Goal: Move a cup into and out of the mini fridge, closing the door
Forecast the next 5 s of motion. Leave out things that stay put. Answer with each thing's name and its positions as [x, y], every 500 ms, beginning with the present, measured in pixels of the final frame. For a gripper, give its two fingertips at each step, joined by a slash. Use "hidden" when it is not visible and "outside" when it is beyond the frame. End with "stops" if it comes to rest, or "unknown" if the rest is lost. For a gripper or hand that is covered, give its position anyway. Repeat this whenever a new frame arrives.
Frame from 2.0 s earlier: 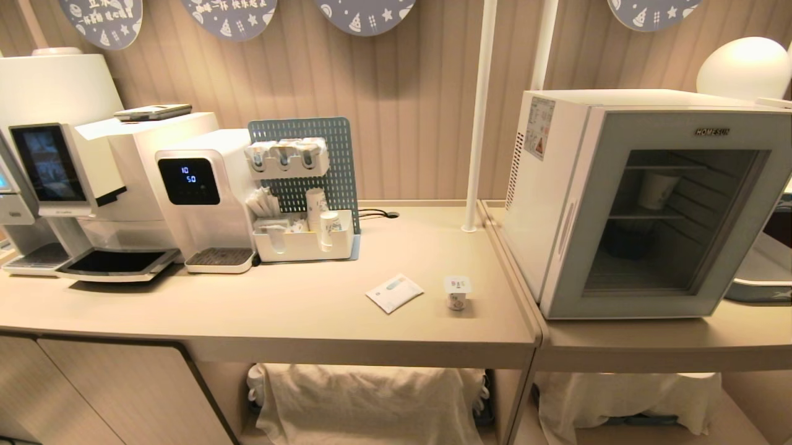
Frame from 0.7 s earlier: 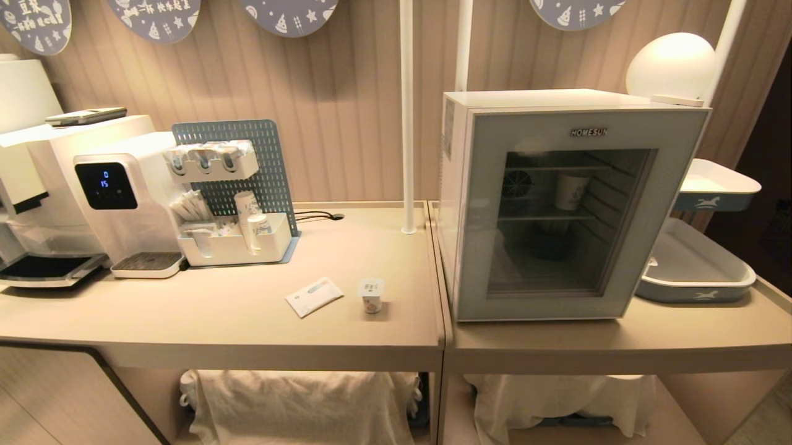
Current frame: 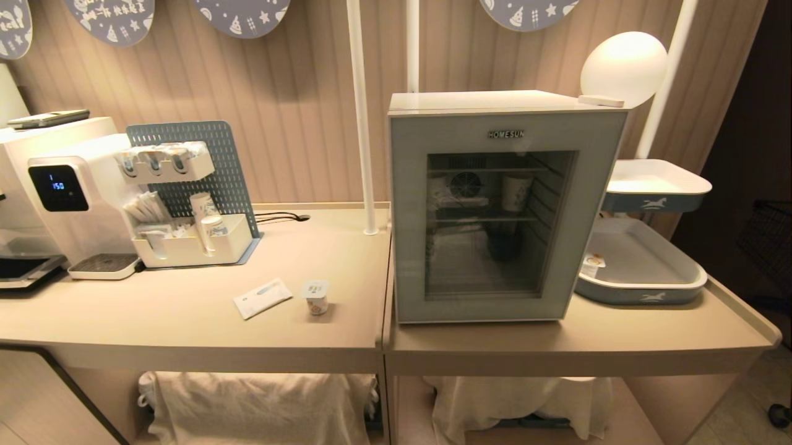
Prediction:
small white yogurt cup: [317, 298] [276, 299] [267, 302] [259, 316] stops
mini fridge glass door: [495, 221] [443, 222] [433, 225] [438, 234] stops
robot's left gripper: outside outside outside outside outside [123, 185]/[126, 184] [254, 262]/[263, 268] [299, 261]/[302, 285] [316, 250]/[334, 273] [332, 242]/[354, 263] [333, 259]/[347, 281]

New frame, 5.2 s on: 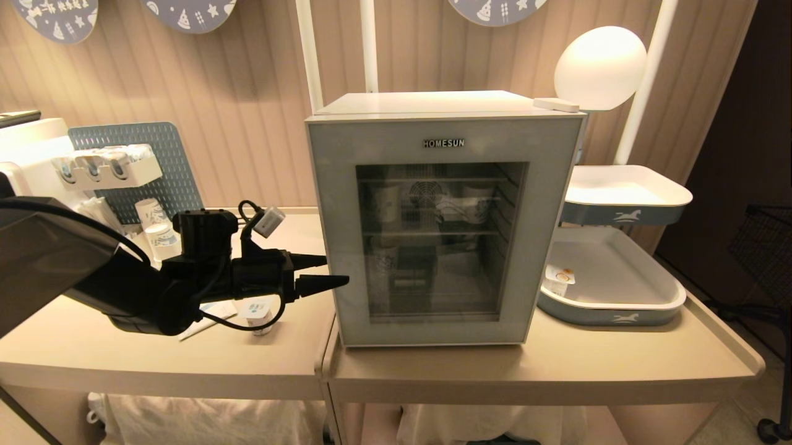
mini fridge glass door: [438, 235] [439, 239] [441, 246] [444, 255] [447, 262] [447, 262] [457, 273] [489, 293] [552, 306] [622, 305] [647, 299]
robot's left gripper: [333, 259]/[346, 281] [335, 266]/[345, 290] [330, 273]/[337, 302] [306, 290]/[312, 328] [276, 278]/[301, 288] [323, 278]/[324, 278] [357, 295]/[358, 296] [392, 326]/[393, 327] [489, 398]/[490, 401] [420, 333]/[422, 334] [107, 217]/[110, 217]

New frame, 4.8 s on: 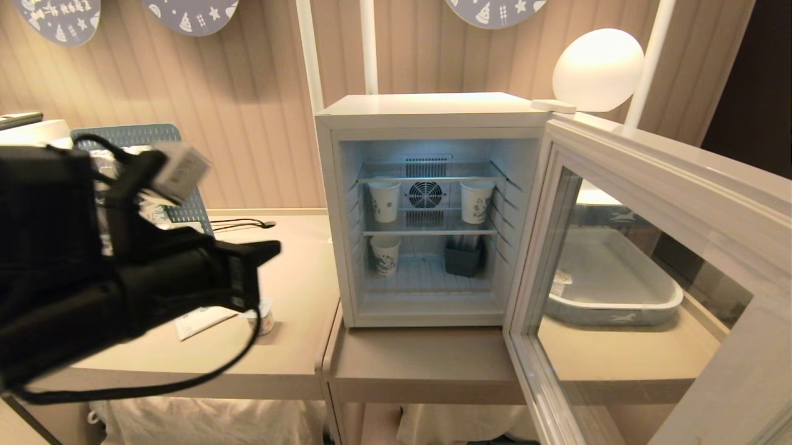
small white yogurt cup: [259, 316] [259, 316] [260, 316] [262, 313] [274, 292] [293, 273] [324, 261] [356, 258] [390, 258] [424, 257] [457, 256]
mini fridge glass door: [647, 299] [647, 299] [647, 299] [643, 295] [603, 269] [581, 246] [606, 234] [651, 231] [695, 230] [732, 229] [765, 227]
robot's left gripper: [277, 242]/[279, 243] outside outside outside stops

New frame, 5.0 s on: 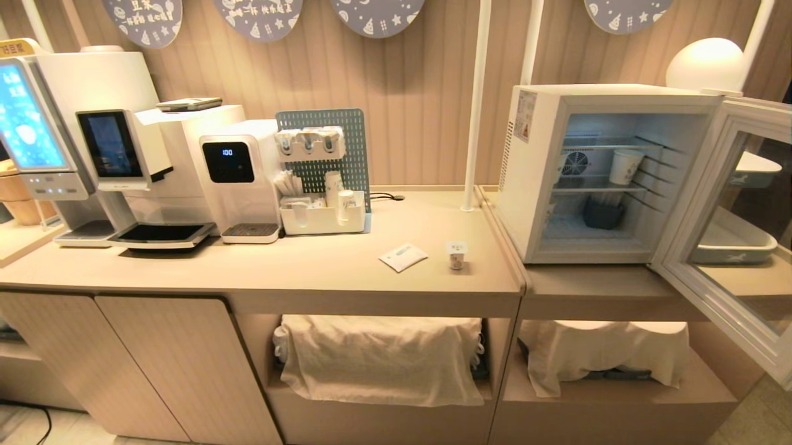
small white yogurt cup: [457, 256] [465, 267] [475, 291] [479, 301] [481, 305] stops
mini fridge glass door: [765, 227] [782, 237] [782, 264] [783, 273] [784, 276] [784, 278] hidden hidden hidden hidden hidden
robot's right gripper: outside outside outside outside outside [601, 346]/[645, 323] [540, 379]/[581, 354] [513, 359]/[556, 336] [487, 342]/[528, 320] [474, 329]/[514, 311] [469, 326]/[508, 309]

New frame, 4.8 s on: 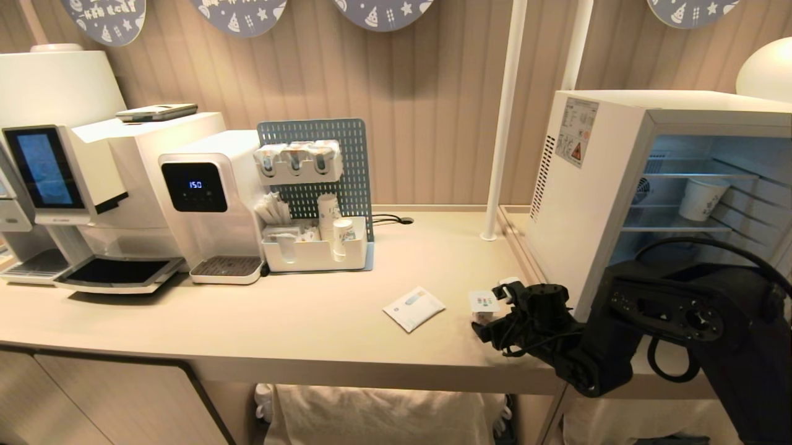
small white yogurt cup: [483, 310] [483, 310] [486, 310] [489, 309] [531, 279] hidden hidden hidden hidden hidden hidden
robot's right gripper: [471, 327]/[510, 310] [466, 322]/[504, 305] [473, 318]/[495, 309] [481, 316]/[491, 313] [506, 294]/[517, 291] [634, 259]/[654, 257] outside outside outside stops

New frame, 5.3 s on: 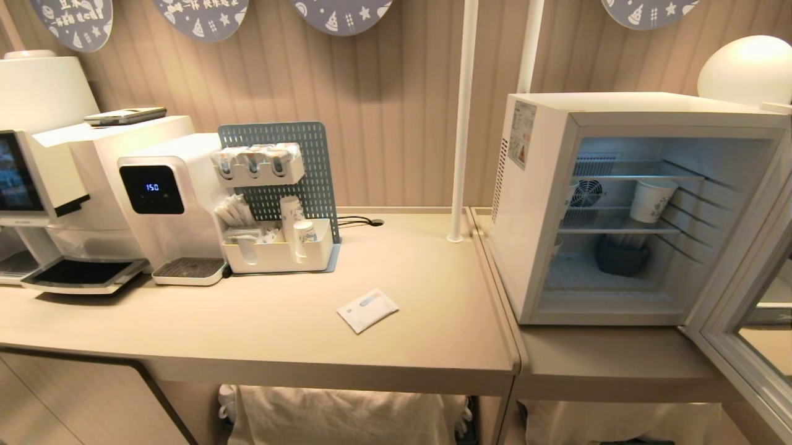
small white yogurt cup: hidden hidden hidden hidden hidden hidden hidden [615, 312] [583, 297] [567, 299] [563, 295]
mini fridge glass door: [780, 284] [774, 284] [774, 293] [775, 302] [776, 309] stops
robot's right gripper: outside outside outside outside outside outside [683, 335]/[700, 331] [594, 321]/[609, 319] [566, 300]/[579, 300] [556, 305]/[569, 304] [555, 304]/[567, 304]

